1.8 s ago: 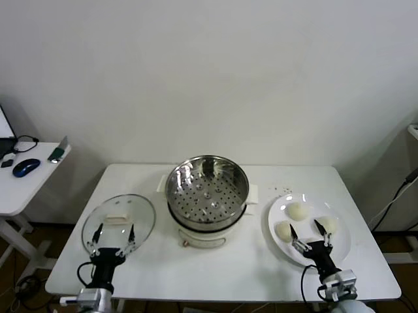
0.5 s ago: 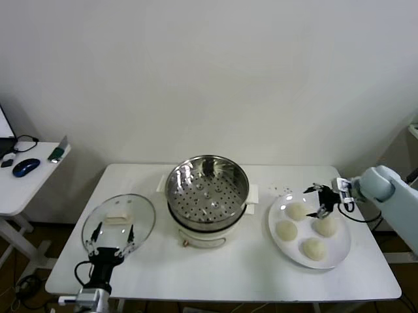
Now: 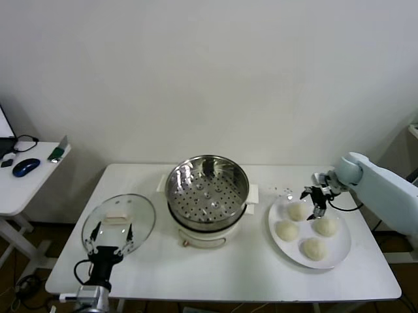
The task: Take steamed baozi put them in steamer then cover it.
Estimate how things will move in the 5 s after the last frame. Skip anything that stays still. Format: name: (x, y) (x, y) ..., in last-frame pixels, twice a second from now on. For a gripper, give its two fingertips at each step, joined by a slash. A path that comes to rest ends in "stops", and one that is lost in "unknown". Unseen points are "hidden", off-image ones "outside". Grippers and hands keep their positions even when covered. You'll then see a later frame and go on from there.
white baozi: (297, 211) (297, 211) (297, 211) (295, 206) (289, 180) (262, 156) (224, 155) (209, 165) (207, 172) (206, 177) (206, 177)
robot's left gripper: (99, 221)/(129, 223) (98, 223)/(128, 224) (98, 224)/(128, 225) (98, 225)/(128, 226) (98, 227)/(128, 228) (99, 230)/(129, 232) stops
robot's right gripper: (301, 201)/(307, 222) (298, 204)/(305, 224) (298, 203)/(305, 220) (298, 202)/(304, 218) (287, 168)/(297, 184) (243, 140)/(261, 151) (204, 155)/(224, 159) (195, 173)/(215, 173) (197, 176)/(219, 176) (198, 163)/(221, 165) (242, 152)/(263, 165)

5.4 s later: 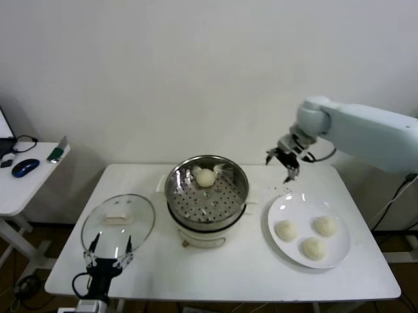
white baozi: (286, 230) (286, 230) (286, 230) (285, 216) (284, 199) (282, 181) (246, 150) (204, 161) (191, 183) (189, 192) (189, 196)
robot's left gripper: (99, 233)/(129, 235) (97, 237)/(128, 238) (96, 239)/(127, 240) (96, 239)/(127, 240) (97, 238)/(127, 240) (100, 237)/(130, 238) (103, 237)/(134, 239) (106, 233)/(137, 235) stops
robot's right gripper: (281, 179)/(295, 199) (294, 213)/(303, 235) (287, 219)/(293, 241) (286, 222)/(292, 243) (287, 217)/(292, 235) (281, 169)/(285, 186) (236, 136)/(238, 154) (198, 158)/(200, 176) (192, 180)/(195, 198) (191, 186)/(195, 207) (205, 173)/(210, 194)

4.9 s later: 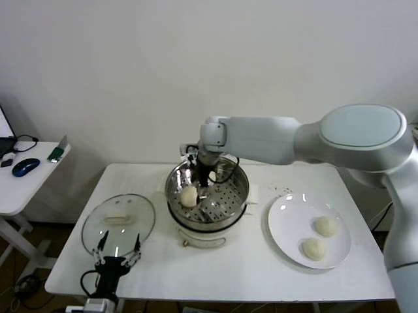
white baozi: (314, 248) (314, 248) (314, 248) (314, 248) (314, 248) (313, 247) (310, 235) (291, 193) (247, 173) (220, 196) (212, 210)
robot's left gripper: (107, 230)/(137, 233) (106, 232)/(136, 235) (103, 236)/(133, 239) (103, 241)/(133, 243) (103, 242)/(133, 245) (103, 243)/(133, 245) (105, 243)/(135, 246) (107, 244)/(137, 247) (108, 243)/(138, 246) stops
robot's right gripper: (199, 177)/(204, 198) (247, 171)/(255, 193) (293, 200)/(303, 223) (315, 229)/(327, 253) (314, 237)/(325, 261) (309, 238)/(320, 259) (307, 227)/(319, 245) (278, 174)/(297, 186) (229, 174)/(251, 177) (206, 203)/(228, 202) (205, 214)/(226, 211)

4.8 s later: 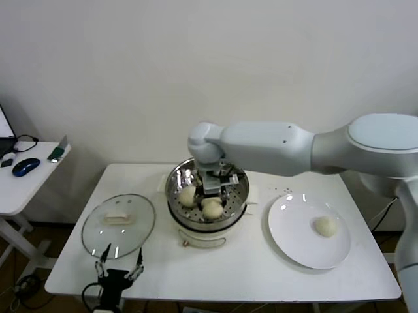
white baozi: (326, 226) (326, 226) (326, 226) (326, 226) (326, 226) (325, 226) (325, 226) (312, 210) (290, 185) (269, 159) (233, 162)
robot's left gripper: (110, 243)/(140, 246) (111, 242)/(141, 246) (109, 241)/(139, 245) (109, 240)/(139, 244) (107, 241)/(137, 245) (108, 244)/(138, 248) (107, 247)/(137, 250) (107, 247)/(137, 250) (109, 245)/(139, 249) (117, 244)/(147, 249) (123, 244)/(153, 249)
robot's right gripper: (204, 212)/(225, 209) (202, 214)/(228, 211) (208, 185)/(233, 188) (254, 159)/(270, 177) (305, 189)/(314, 210) (324, 212)/(332, 234) (326, 216)/(334, 238) (324, 218)/(330, 235) (309, 193)/(314, 209) (265, 151)/(267, 167) (230, 156)/(231, 173)

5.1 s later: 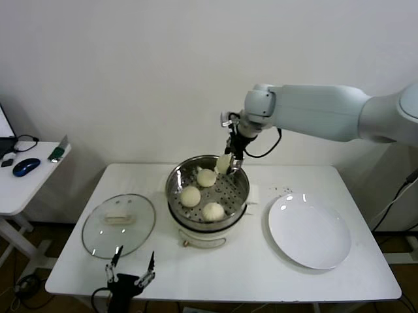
white baozi: (226, 164) (226, 185) (229, 190) stops
robot's left gripper: (122, 245)/(152, 250) (119, 244)/(149, 249) (120, 243)/(150, 248) (120, 242)/(150, 246) (117, 236)/(147, 241) (113, 227)/(143, 233) (112, 224)/(141, 231) (104, 216)/(129, 229) (111, 210)/(121, 226) (112, 203)/(117, 219) (113, 198)/(117, 215)
robot's right gripper: (228, 160)/(230, 177) (228, 179)/(231, 195) (231, 183)/(234, 203) (232, 172)/(234, 192) (233, 147)/(232, 169) (248, 137)/(237, 157) (273, 143)/(254, 158) (300, 170)/(278, 178) (316, 196)/(293, 200) (329, 207)/(305, 211) (334, 211)/(309, 215)

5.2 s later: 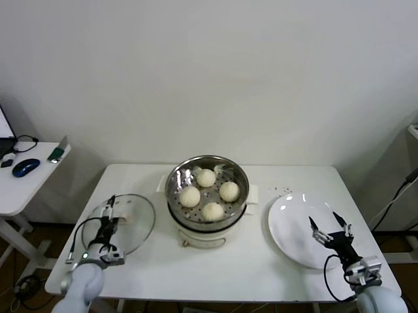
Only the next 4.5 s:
glass lid with white handle: (118, 226) (118, 223) (109, 217) (95, 207) (106, 192) (155, 182) (197, 180) (210, 184) (208, 187) (207, 189)
robot's left gripper: (114, 196)/(118, 212) (118, 197)/(120, 206) (114, 195)/(115, 197) (91, 184)/(92, 186) (98, 166)/(99, 167) (157, 153)/(157, 155) (199, 153)/(199, 155) (211, 157)/(211, 159) (211, 161)/(211, 163) (208, 163)/(208, 164)
robot's right gripper: (334, 213)/(309, 217) (333, 217)/(308, 221) (332, 217)/(308, 221) (331, 212)/(308, 217) (325, 204)/(303, 210) (324, 199)/(302, 205) (321, 198)/(299, 205) stops

